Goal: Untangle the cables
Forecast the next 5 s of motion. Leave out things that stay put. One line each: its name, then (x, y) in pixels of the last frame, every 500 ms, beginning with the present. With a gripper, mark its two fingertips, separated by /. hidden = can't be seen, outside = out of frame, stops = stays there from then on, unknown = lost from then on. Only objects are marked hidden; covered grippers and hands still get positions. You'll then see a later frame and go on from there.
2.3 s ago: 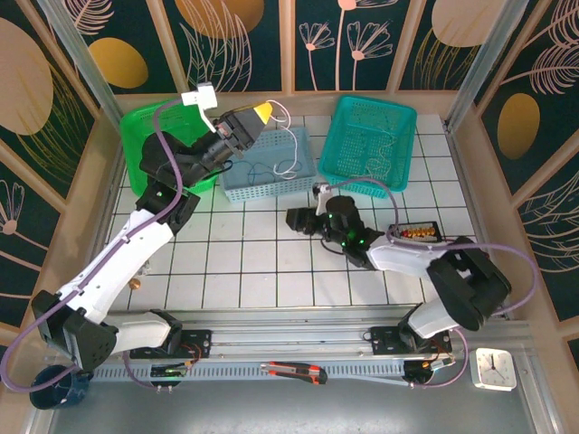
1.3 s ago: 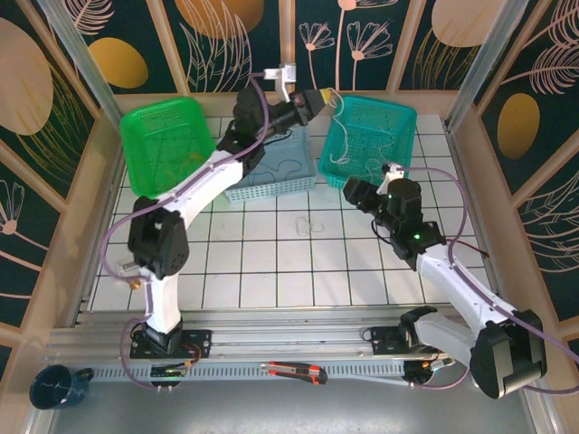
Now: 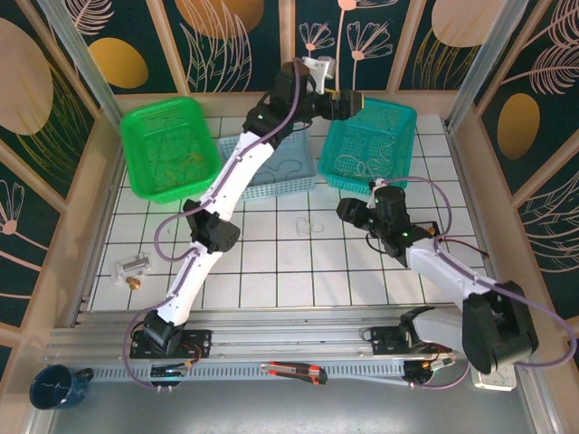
white cable: (308, 226) (308, 226) (308, 226) (304, 222) (299, 209) (299, 200) (295, 193) (293, 194) stops
robot's left gripper: (333, 94)/(359, 97) (314, 68)/(345, 72) (291, 55)/(324, 59) (262, 84)/(297, 90) (234, 160)/(263, 163) (244, 205)/(263, 207) (261, 203)/(270, 204) (271, 200)/(274, 199) (278, 198)/(280, 197) (282, 196)/(284, 195) (284, 198)/(286, 197)
robot's right gripper: (341, 205)/(355, 210) (306, 209)/(321, 208) (305, 219)/(317, 216) (307, 217)/(307, 217) (304, 196)/(305, 196) (305, 186)/(305, 186) (300, 181)/(300, 181) (296, 181)/(296, 181) (294, 177)/(294, 177) stops

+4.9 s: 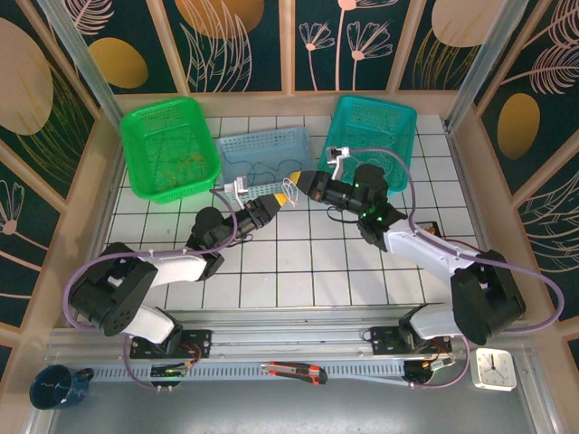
white cable: (289, 191) (292, 194) (307, 192) (322, 190) (331, 190) (330, 192) (325, 190) (317, 186) (338, 159) (371, 123) (378, 112)
robot's left gripper: (284, 198)/(286, 197) (286, 196)/(286, 196) (285, 199)/(285, 199) (279, 209)/(279, 209) (272, 212)/(272, 212) (249, 212)/(249, 212) (230, 213)/(230, 213) (230, 215)/(231, 215) (227, 215)/(231, 213) (224, 220)/(235, 211) (225, 218)/(236, 209)
robot's right gripper: (292, 177)/(292, 177) (293, 179)/(293, 179) (329, 168)/(329, 168) (363, 166)/(363, 166) (380, 166)/(380, 167) (411, 173)/(411, 173) (429, 176)/(429, 177) (402, 165)/(402, 165) (378, 107)/(378, 107) (378, 54)/(378, 54) (384, 50)/(384, 50)

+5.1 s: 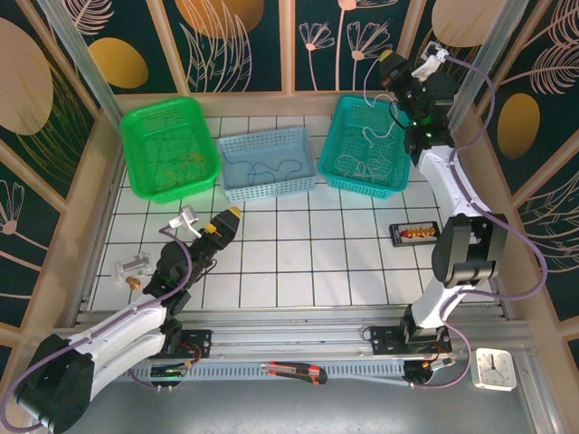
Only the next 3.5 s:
white cable: (379, 109) (372, 134) (365, 159) (362, 169) stops
robot's left gripper: (225, 218)/(236, 209) (229, 214)/(242, 205) (223, 210)/(240, 203) (168, 195)/(199, 185) (135, 203)/(169, 189) (147, 209)/(179, 200) (155, 195)/(187, 192) (155, 197)/(187, 193)
robot's right gripper: (385, 53)/(385, 53) (367, 94)/(386, 107) (372, 116)/(396, 126) (392, 184)/(421, 196) (402, 196)/(433, 209) (400, 199)/(431, 208) (394, 191)/(425, 196) (393, 192)/(424, 197)

